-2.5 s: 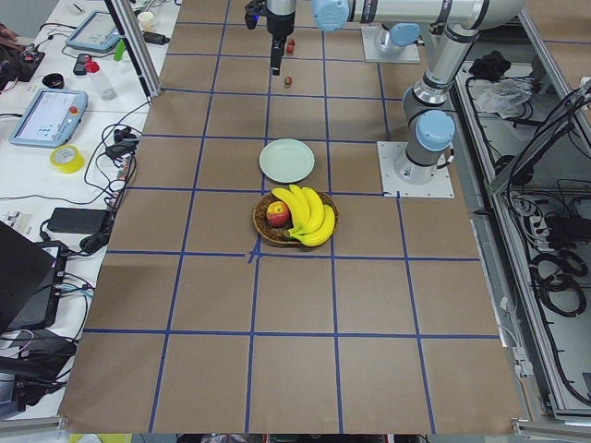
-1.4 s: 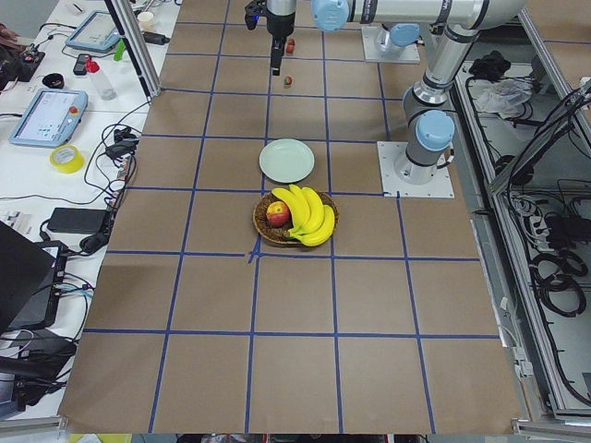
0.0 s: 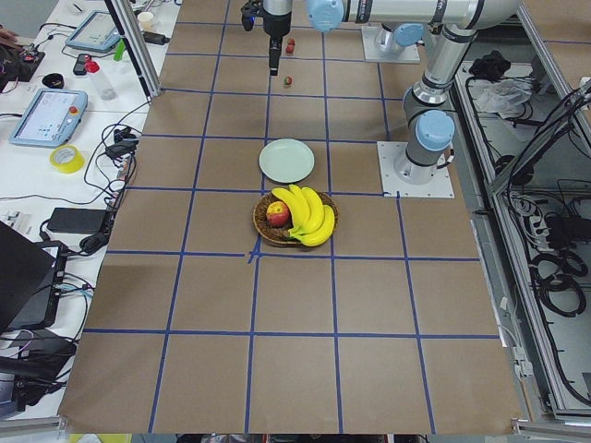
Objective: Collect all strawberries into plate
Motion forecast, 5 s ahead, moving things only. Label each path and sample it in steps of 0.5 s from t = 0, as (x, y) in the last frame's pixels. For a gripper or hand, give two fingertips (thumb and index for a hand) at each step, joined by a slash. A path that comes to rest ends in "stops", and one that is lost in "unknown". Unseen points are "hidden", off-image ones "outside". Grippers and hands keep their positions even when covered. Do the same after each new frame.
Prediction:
red strawberry: (288, 81) (288, 81) (288, 81) (288, 81) (287, 81) (287, 82) (292, 95) (297, 106) stops
robot's left gripper: (274, 76)/(277, 58) (275, 77)/(277, 58) (275, 78)/(277, 59) (275, 78)/(277, 60) (275, 78)/(277, 59) (275, 78)/(277, 60) (275, 78)/(277, 60) (275, 79)/(277, 60) (275, 79)/(278, 60) (278, 82)/(280, 64) (283, 88)/(280, 70)
robot's right gripper: (276, 6)/outside (283, 50)/(284, 37) (290, 80)/(291, 68) (292, 87)/(292, 78) (291, 86)/(291, 82) (287, 87)/(288, 83) (296, 103)/(298, 100) (298, 109)/(300, 104) (289, 93)/(294, 83) (283, 58)/(286, 46) (289, 49)/(289, 36)

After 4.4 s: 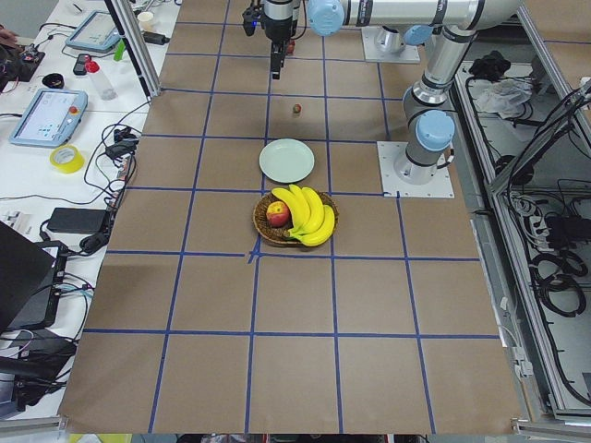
red strawberry: (297, 109) (297, 109) (297, 109) (297, 109) (298, 109) (299, 110) (295, 108) (289, 105) (280, 112) (272, 136) (272, 160)
robot's left gripper: (277, 80)/(279, 62) (281, 87)/(280, 69) (293, 95)/(285, 79) (297, 106)/(287, 92) (300, 111)/(288, 98) (302, 116)/(291, 104) (302, 112)/(294, 104) (300, 105)/(297, 101) (278, 113)/(277, 108) (272, 146)/(272, 140) (275, 165)/(275, 158)
robot's right gripper: (282, 66)/(285, 55) (287, 50)/(288, 37) (291, 53)/(291, 42) (290, 58)/(290, 48) (292, 58)/(291, 50) (293, 57)/(293, 53) (292, 54)/(291, 49) (289, 51)/(289, 47) (289, 66)/(290, 62) (289, 97)/(290, 93) (292, 110)/(293, 106)

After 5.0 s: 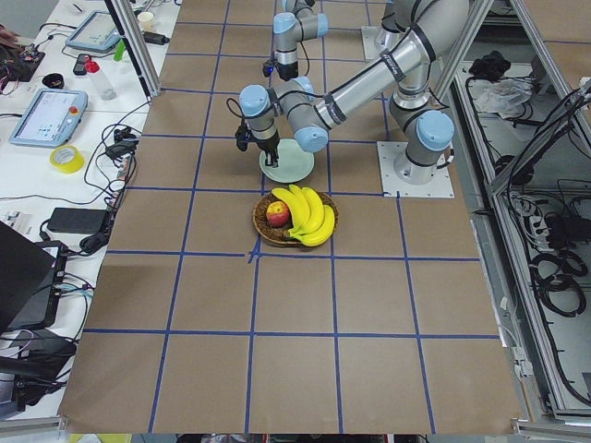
red strawberry: (272, 162) (276, 166) (278, 171) stops
red strawberry: hidden hidden (290, 108) (290, 108) (290, 108) (290, 108) (290, 108) (288, 109) (274, 112) (261, 115) (269, 133)
robot's left gripper: (275, 165)/(276, 159) (280, 168)/(280, 161) (278, 163)/(278, 143) (281, 133)/(280, 115) (287, 118)/(287, 101) (290, 118)/(289, 101) (292, 117)/(290, 104) (290, 113)/(289, 107) (275, 107)/(274, 101) (263, 126)/(263, 119) (273, 151)/(274, 144)
robot's right gripper: (292, 110)/(293, 107) (288, 107)/(292, 98) (282, 75)/(284, 63) (280, 50)/(281, 36) (285, 45)/(284, 33) (290, 48)/(288, 37) (294, 52)/(291, 42) (292, 49)/(291, 45) (288, 44)/(288, 40) (283, 56)/(284, 51) (279, 80)/(281, 76)

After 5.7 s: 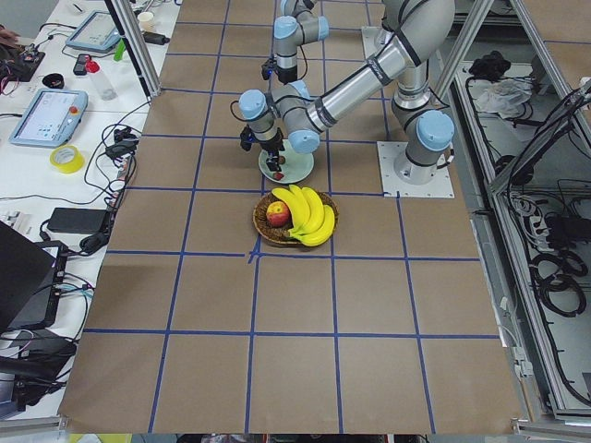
red strawberry: hidden hidden hidden hidden hidden (294, 107) (293, 107) (291, 106) (284, 103) (272, 102) (272, 123)
human hand: (15, 40)/(18, 36) (15, 40)/(19, 36) (15, 40)/(20, 36) (16, 40)/(23, 36) (18, 40)/(26, 37) (18, 41)/(29, 38) (18, 41)/(29, 37) (18, 41)/(29, 37) (18, 41)/(29, 37) (20, 40)/(31, 37) (27, 39)/(39, 33)
robot's left gripper: (280, 169)/(283, 154) (272, 166)/(276, 146) (272, 151)/(275, 131) (281, 117)/(288, 100) (292, 109)/(301, 95) (292, 117)/(301, 104) (287, 115)/(297, 103) (289, 114)/(295, 107) (288, 110)/(291, 106) (267, 103)/(270, 99) (255, 130)/(257, 124)
robot's right gripper: (288, 111)/(289, 107) (291, 112)/(292, 103) (282, 78)/(283, 68) (277, 28)/(281, 17) (278, 7)/outside outside outside outside stops

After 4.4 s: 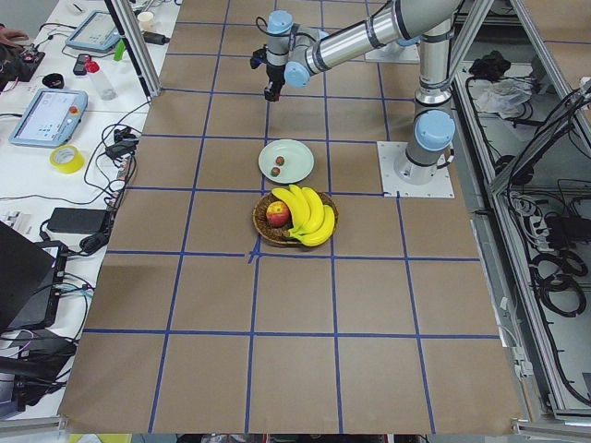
red strawberry: (272, 97) (272, 117) (272, 138) (274, 152) (281, 150) (287, 150) (290, 150) stops
human hand: (18, 41)/(29, 38) (25, 39)/(37, 34) (31, 38)/(46, 30) (34, 36)/(49, 27) (27, 32)/(39, 24) (22, 30)/(32, 22) outside outside outside outside outside
robot's left gripper: (274, 104)/(278, 99) (254, 119)/(257, 114) (268, 153)/(269, 146) (277, 155)/(278, 149) (281, 159)/(282, 144) (282, 148)/(283, 129) (288, 112)/(289, 92) (287, 81)/(289, 63) (283, 72)/(285, 55) stops

